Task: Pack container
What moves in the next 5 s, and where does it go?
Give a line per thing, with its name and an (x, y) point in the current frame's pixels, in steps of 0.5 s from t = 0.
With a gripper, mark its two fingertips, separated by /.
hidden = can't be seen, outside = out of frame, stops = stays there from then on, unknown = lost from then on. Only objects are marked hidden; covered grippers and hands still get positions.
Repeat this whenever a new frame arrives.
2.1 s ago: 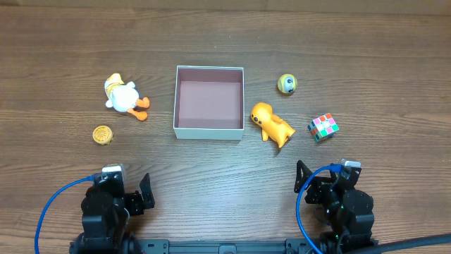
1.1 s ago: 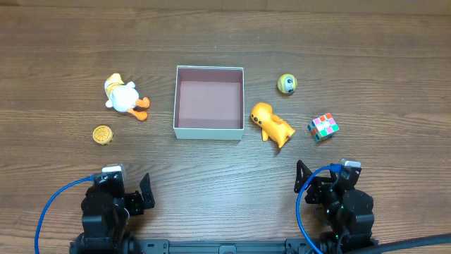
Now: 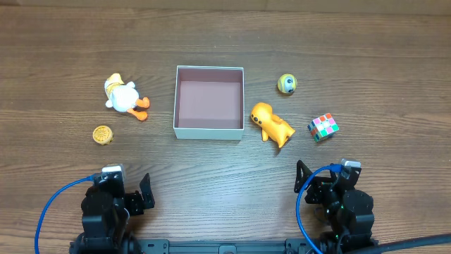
robot's right gripper: (299, 163)/(330, 166) (299, 163)/(330, 166) (299, 163)/(330, 166) (300, 158)/(331, 160) (320, 137)/(347, 129) (309, 122)/(340, 122) (313, 96)/(353, 97) (313, 102)/(345, 110) (315, 113)/(347, 120) (312, 122)/(344, 128) (309, 120)/(339, 127)

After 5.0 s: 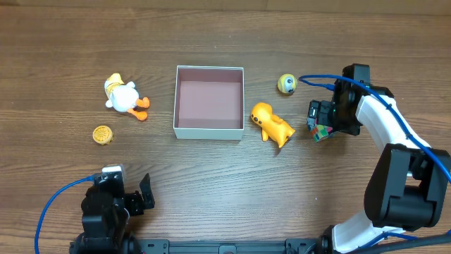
multicolored puzzle cube: (323, 128) (323, 128) (322, 128) (320, 127) (322, 111) (316, 66) (252, 69) (236, 67) (231, 78) (227, 84) (225, 85)
robot's right gripper: (309, 120)/(339, 127) (311, 118)/(342, 120) (306, 130)/(335, 124) (312, 131)/(328, 127) (314, 116)/(331, 113) (318, 59)/(336, 59) (235, 74)/(253, 68) (227, 70)/(244, 66) (220, 83)/(236, 79) (217, 89)/(233, 85) (217, 84)/(234, 81)

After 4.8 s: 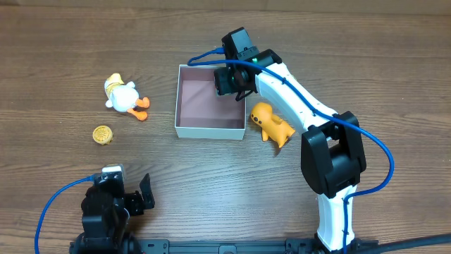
multicolored puzzle cube: (226, 84) (223, 87) (223, 87) (223, 87) (223, 87) (223, 87) (226, 87) (230, 87) (234, 87) (239, 87) (242, 87)
robot's right gripper: (218, 85)/(235, 82) (213, 84)/(236, 80) (194, 86)/(221, 79) (195, 81)/(196, 81) (196, 84)/(196, 84) (204, 84)/(204, 84) (210, 85)/(210, 85) (216, 82)/(216, 82) (216, 81)/(216, 81) (222, 80)/(223, 80) (204, 77)/(218, 71)

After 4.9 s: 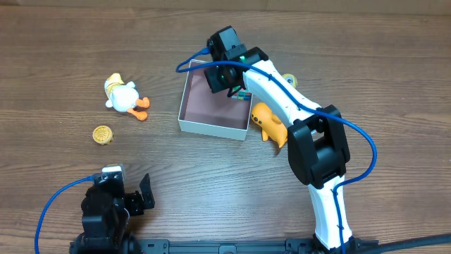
robot's right gripper: (208, 82)/(222, 76) (207, 59)/(237, 47) (289, 53)/(311, 55) (286, 78)/(304, 81) (278, 77)/(300, 82) (274, 80)/(291, 83) (273, 80)/(292, 83) (278, 81)/(287, 82) (271, 80)/(294, 83) (270, 79)/(293, 82) (274, 84)/(288, 86)

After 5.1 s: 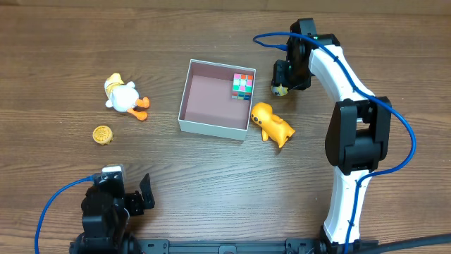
yellow and gray ball: (280, 86) (283, 71) (272, 57) (228, 67) (225, 72) (223, 74) (223, 74) (222, 77) (222, 82) stops
robot's right gripper: (274, 84)/(288, 86) (277, 68)/(292, 69) (254, 56)/(270, 54) (223, 72)/(236, 67) (218, 75)/(231, 70) (216, 76)/(230, 70) (215, 76)/(230, 70) (215, 80)/(230, 74) (212, 80)/(231, 72) (212, 81)/(230, 73) (195, 88)/(213, 76)

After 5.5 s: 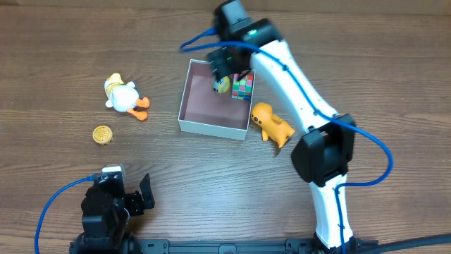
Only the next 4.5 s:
orange toy animal: (272, 125) (272, 125) (272, 125) (272, 125) (272, 125) (274, 124) (277, 122) (280, 120) (289, 91) (295, 64)
robot's right gripper: (221, 68)/(245, 61) (283, 71)/(318, 70) (287, 75)/(323, 74) (284, 83)/(318, 82) (276, 114)/(308, 114) (273, 121)/(297, 120) (277, 119)/(288, 118) (285, 118)/(285, 118) (297, 88)/(297, 88) (295, 60)/(295, 60)

